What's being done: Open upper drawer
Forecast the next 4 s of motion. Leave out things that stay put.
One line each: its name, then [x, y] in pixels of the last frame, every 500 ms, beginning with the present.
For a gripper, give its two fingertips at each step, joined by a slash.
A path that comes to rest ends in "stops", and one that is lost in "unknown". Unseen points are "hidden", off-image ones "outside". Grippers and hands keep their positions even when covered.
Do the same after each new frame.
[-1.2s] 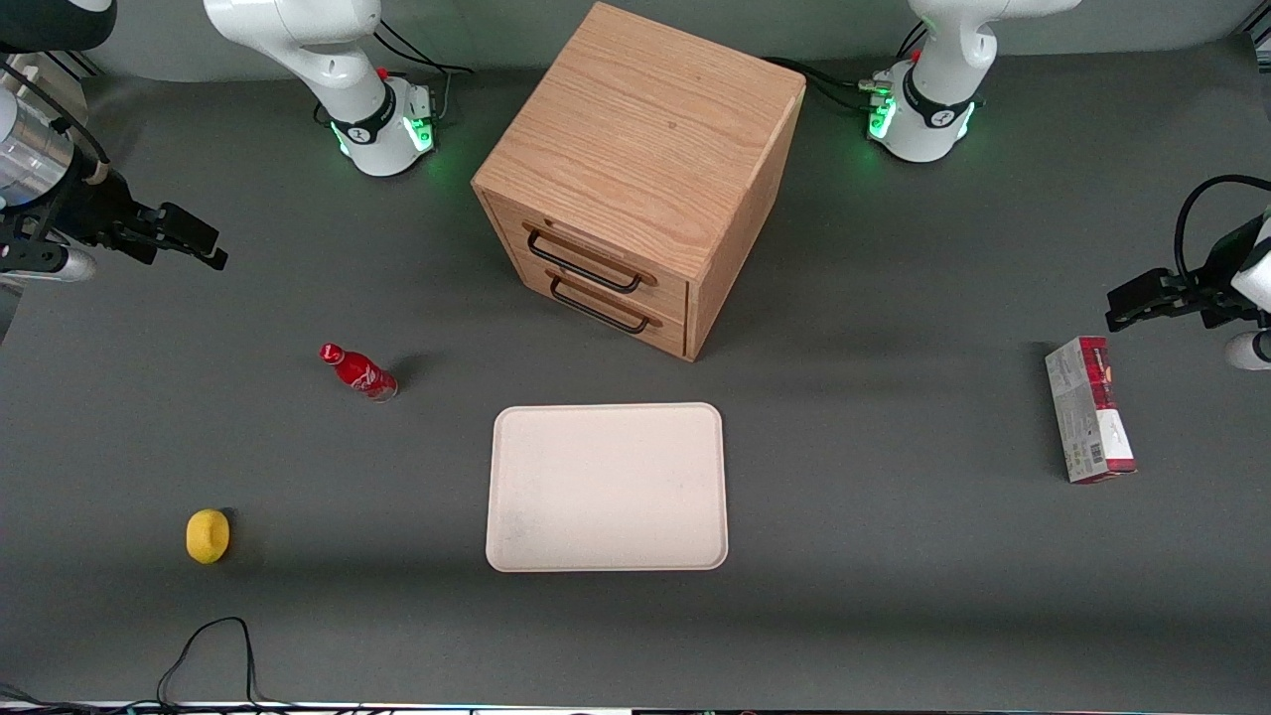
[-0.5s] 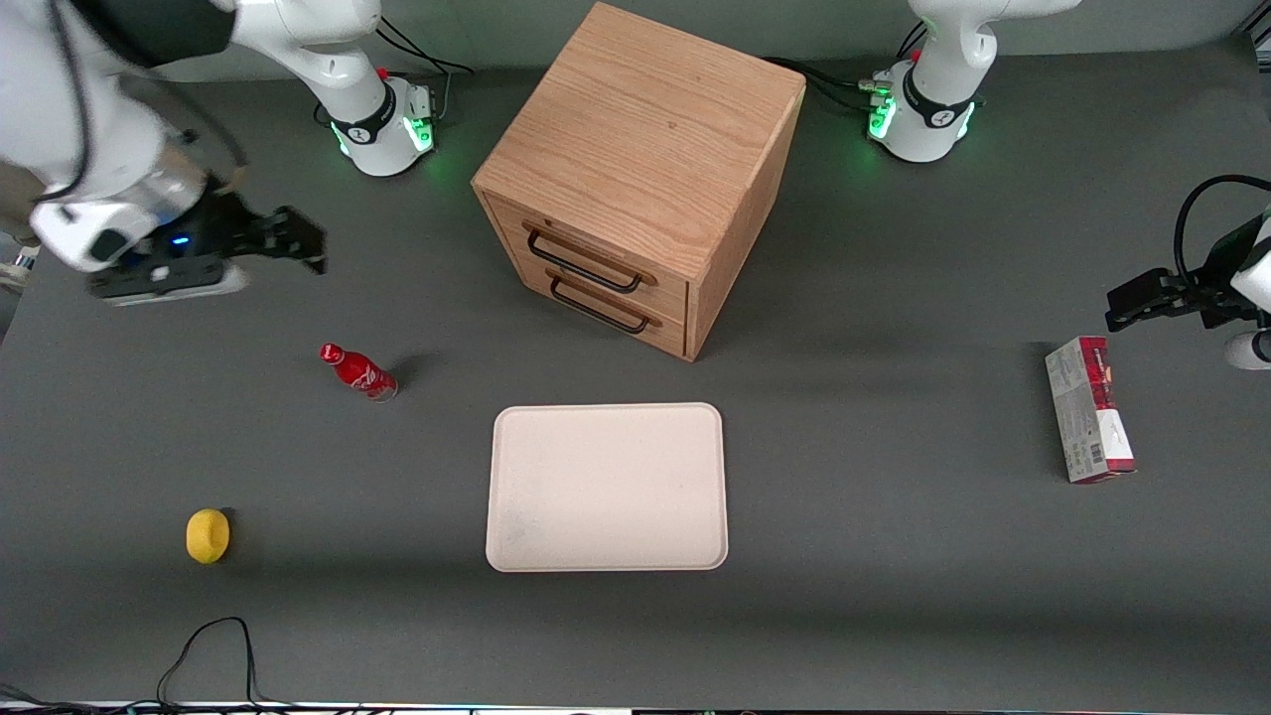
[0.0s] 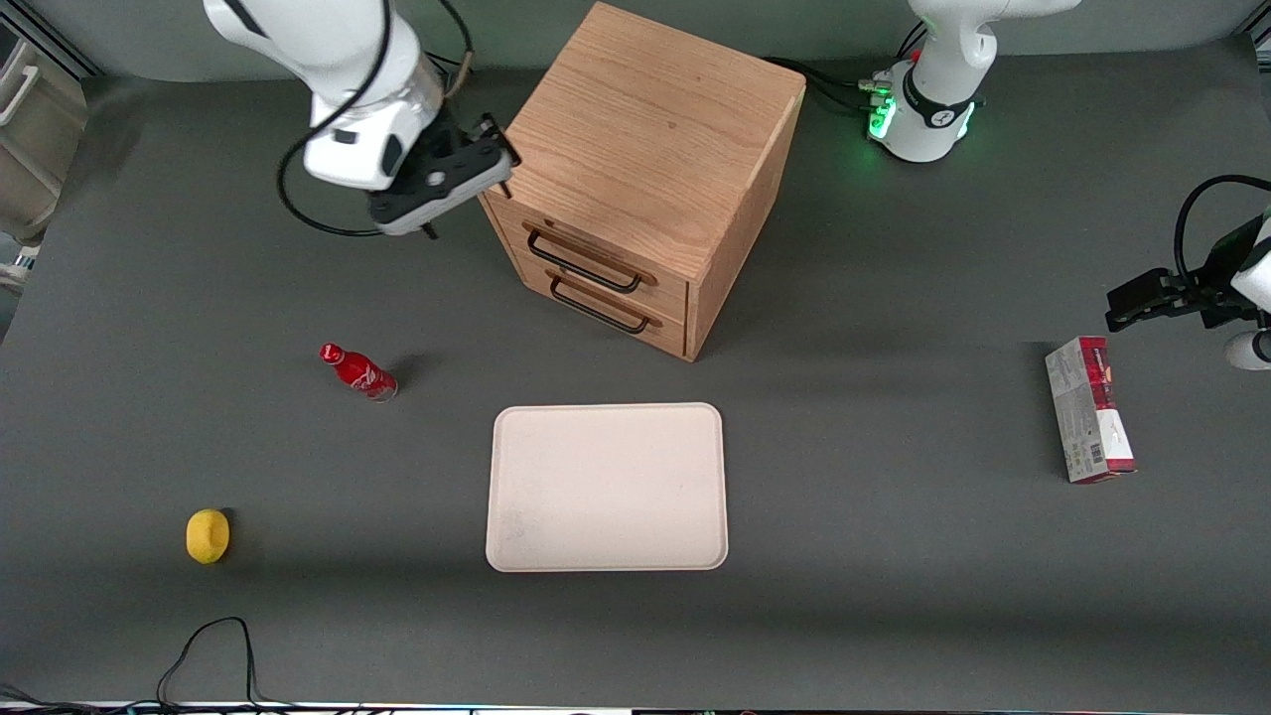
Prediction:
wooden upper drawer with black handle: [632, 187] [632, 187] [632, 187] [632, 187] [621, 205] [603, 237] [578, 279] [558, 314] [552, 324]
left gripper: [516, 163]/[500, 149] [554, 210]/[538, 194] [593, 257]/[575, 239] [598, 265]/[581, 250] [587, 288]/[571, 274] [563, 323]/[547, 309] [533, 368]/[517, 354] [478, 396]/[463, 380] [302, 409]/[291, 385]

